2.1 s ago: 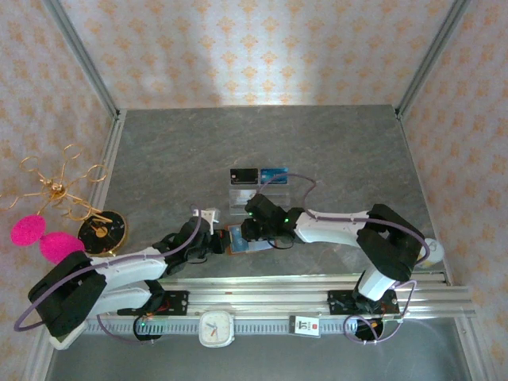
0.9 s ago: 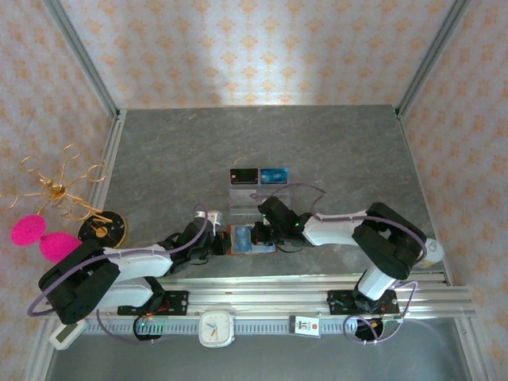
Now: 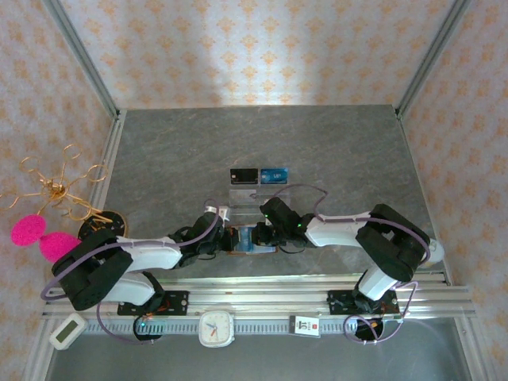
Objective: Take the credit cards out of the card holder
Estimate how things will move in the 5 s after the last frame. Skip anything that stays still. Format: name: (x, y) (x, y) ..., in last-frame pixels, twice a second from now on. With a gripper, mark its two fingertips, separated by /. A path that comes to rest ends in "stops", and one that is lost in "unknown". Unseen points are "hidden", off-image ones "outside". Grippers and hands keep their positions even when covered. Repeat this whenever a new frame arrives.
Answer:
blue credit card: (244, 240) (244, 240) (244, 240) (244, 239) (245, 239) (245, 240) (247, 240) (253, 240) (253, 240) (254, 240) (265, 224)
robot's left gripper: (238, 235)/(238, 235) (239, 234)/(239, 234) (237, 236)/(237, 236) (237, 237)/(237, 237) (237, 236)/(237, 236) (237, 238)/(237, 238) (238, 238)/(238, 238) (238, 239)/(238, 239) (245, 244)/(245, 244) stops
robot's right gripper: (253, 238)/(255, 238) (251, 237)/(254, 238) (252, 237)/(256, 237) (250, 236)/(255, 237) (253, 237)/(253, 237) (250, 239)/(253, 239) (252, 238)/(252, 238) (260, 239)/(260, 239) (260, 239)/(260, 239) (256, 239)/(259, 239) (270, 229)/(270, 229)

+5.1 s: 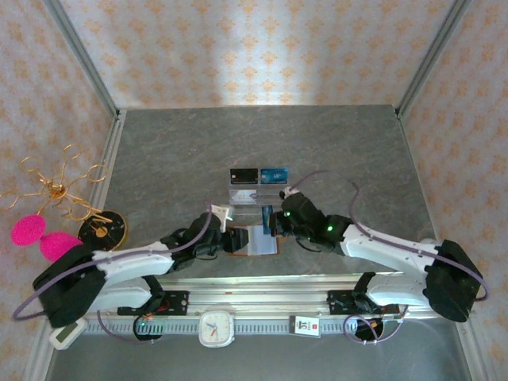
blue credit card: (268, 220) (264, 193) (260, 167) (265, 161) (273, 168) (274, 173) stops
robot's left gripper: (240, 233)/(249, 234) (215, 206)/(238, 208) (198, 193)/(225, 196) (195, 188)/(224, 192) (196, 186)/(226, 191) (195, 186)/(225, 190) (196, 186)/(226, 190) (186, 175)/(216, 174) (143, 160)/(172, 151) (142, 179)/(170, 172) (136, 182)/(163, 173)
robot's right gripper: (271, 219)/(271, 219) (248, 156)/(248, 156) (260, 153)/(260, 153) (271, 164)/(271, 164) (276, 165)/(276, 165) (278, 169)/(278, 169) (274, 168)/(275, 161) (262, 154)/(269, 142) (284, 137)/(309, 137) (315, 132)/(341, 141) (352, 152)/(381, 166)

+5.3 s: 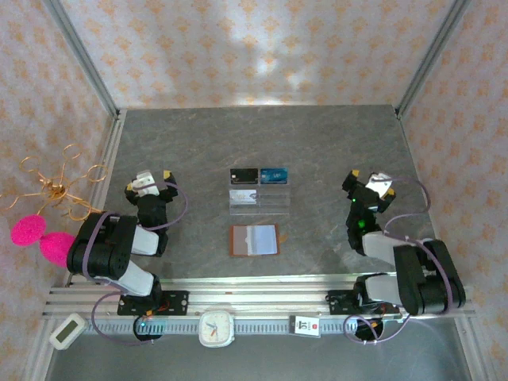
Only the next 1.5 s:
robot's right gripper: (359, 173)/(386, 186) (351, 173)/(378, 182) stops

